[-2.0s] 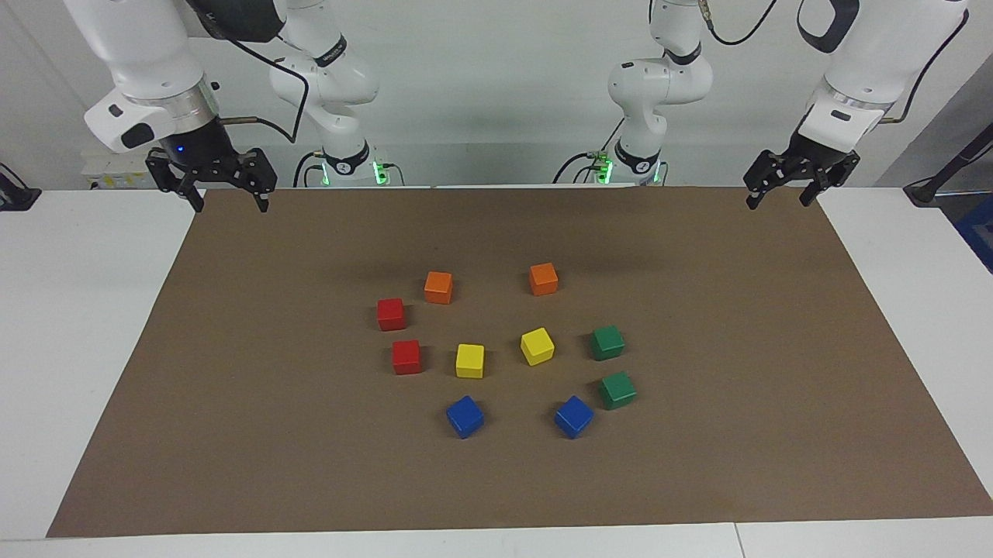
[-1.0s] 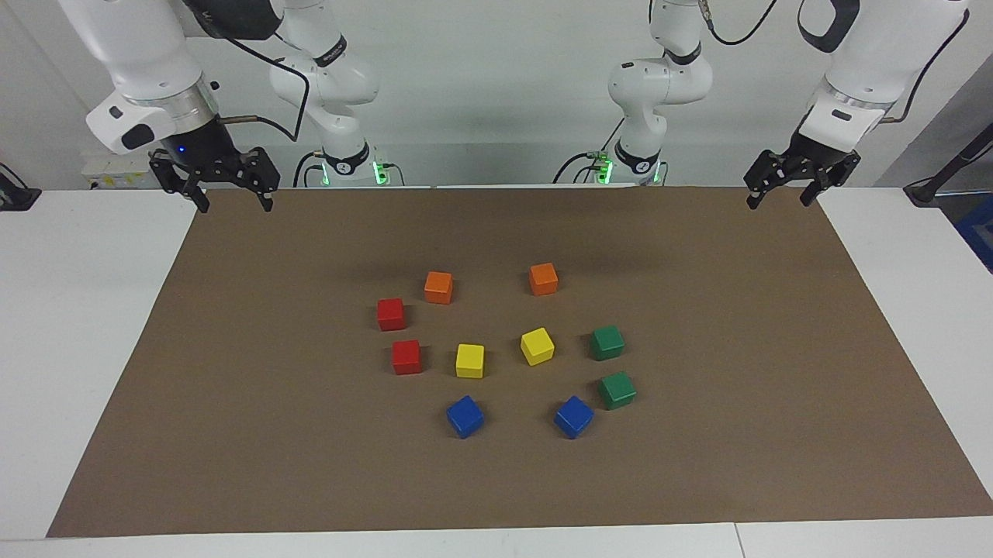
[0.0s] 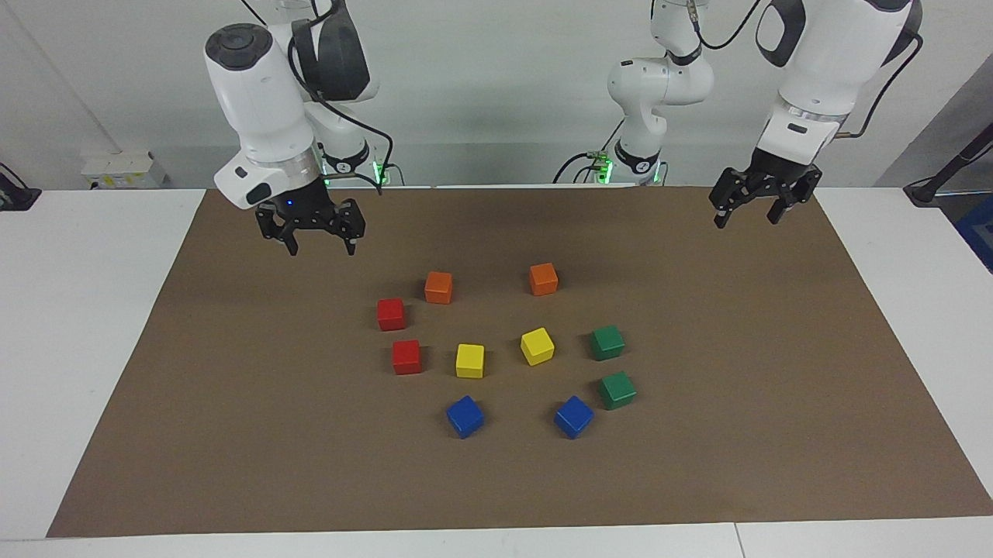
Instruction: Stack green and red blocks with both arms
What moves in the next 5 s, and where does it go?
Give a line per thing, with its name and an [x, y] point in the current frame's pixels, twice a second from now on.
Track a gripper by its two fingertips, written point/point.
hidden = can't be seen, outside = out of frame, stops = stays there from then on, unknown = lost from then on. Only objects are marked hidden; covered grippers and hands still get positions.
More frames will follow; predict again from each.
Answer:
red block: [391, 313] [391, 313] [391, 313] [391, 313] [391, 313] [357, 318] [295, 335] [272, 345] stops
green block: [607, 343] [607, 343] [607, 343] [607, 343] [607, 343] [607, 343] [607, 344] [666, 328] [782, 301] [787, 304] [778, 316]
robot's left gripper: [723, 224]/[772, 220] [667, 271]/[714, 268] [614, 315]/[657, 308] [597, 338]/[637, 328] [595, 350]/[632, 338] [590, 355]/[626, 342] [594, 354]/[616, 347] [653, 337]/[676, 330] [767, 306]/[791, 301] [773, 310]/[796, 306] [765, 324]/[787, 322]
robot's right gripper: [296, 251]/[349, 251] [344, 291]/[391, 292] [358, 305]/[402, 305] [365, 306]/[407, 306] [374, 312]/[403, 312] [342, 316]/[368, 314] [262, 333]/[289, 330] [256, 342]/[283, 340] [258, 347]/[284, 345] [254, 350]/[280, 348] [235, 342]/[281, 340]

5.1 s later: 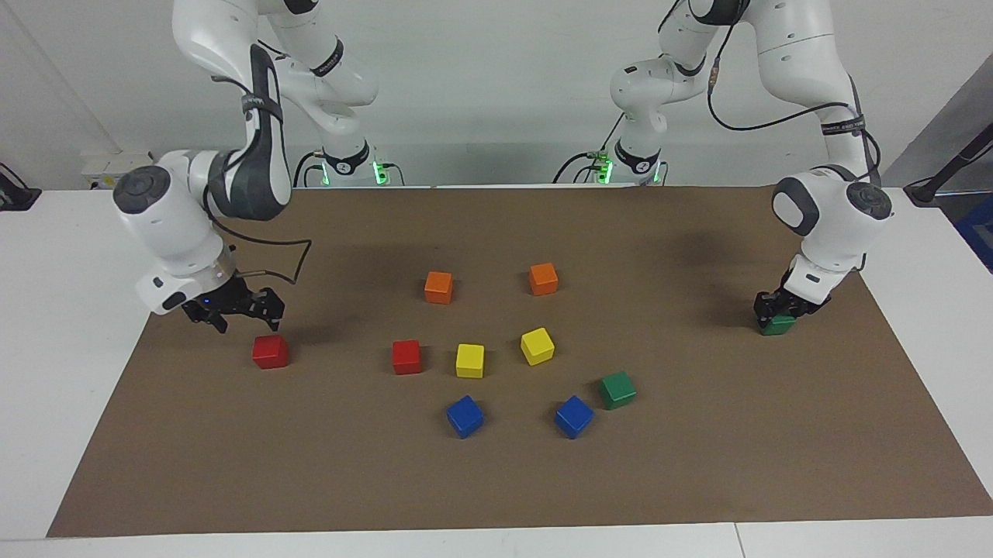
red block: [407, 357] [407, 357] [407, 357] [407, 357] [407, 357] [405, 356] [357, 337] [254, 304] [248, 319] [249, 331] [253, 342]
green block: [618, 391] [618, 391] [618, 391] [618, 391] [618, 391] [618, 391] [618, 391] [618, 391] [619, 390] [692, 353] [779, 311]
robot's left gripper: [764, 325]/[787, 323] [761, 324]/[789, 323] [777, 312]/[821, 314] [711, 328]/[753, 319] [636, 368]/[673, 350] [617, 393]/[652, 373] [603, 403]/[642, 386] [602, 405]/[640, 390] [606, 401]/[628, 392] [657, 375]/[681, 366] [764, 312]/[789, 309]
robot's right gripper: [227, 330]/[275, 329] [295, 311]/[349, 311] [358, 345]/[405, 345] [372, 360]/[419, 359] [377, 360]/[423, 359] [389, 360]/[428, 358] [345, 339]/[373, 339] [236, 301]/[267, 299] [235, 319]/[265, 318] [232, 337]/[261, 336] [241, 344]/[269, 342]

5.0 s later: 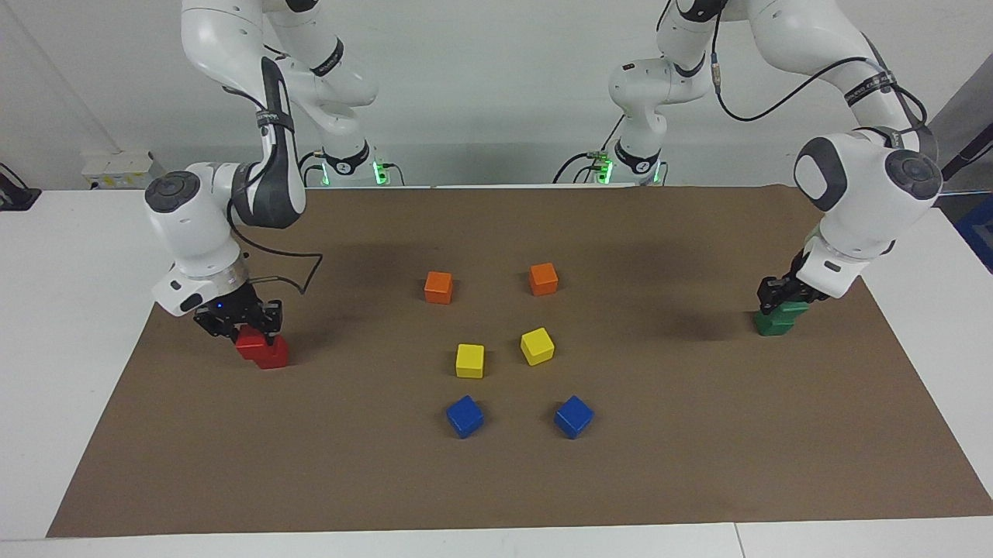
robot's left gripper: [768, 311]/[794, 308] [781, 312]/[805, 310] [777, 312]/[801, 311] [775, 314]/[799, 313] [773, 316]/[797, 315] [766, 313]/[808, 313] [790, 301]/[836, 302] [804, 276]/[852, 273] [801, 242]/[849, 237] [787, 205]/[837, 201] [765, 205]/[813, 201]
robot's right gripper: [241, 344]/[270, 342] [246, 343]/[274, 341] [247, 343]/[275, 340] [247, 343]/[275, 340] [235, 342]/[283, 336] [229, 333]/[278, 328] [238, 261]/[293, 257] [236, 202]/[294, 199] [221, 218]/[279, 215] [214, 215]/[272, 213] [214, 211]/[272, 209]

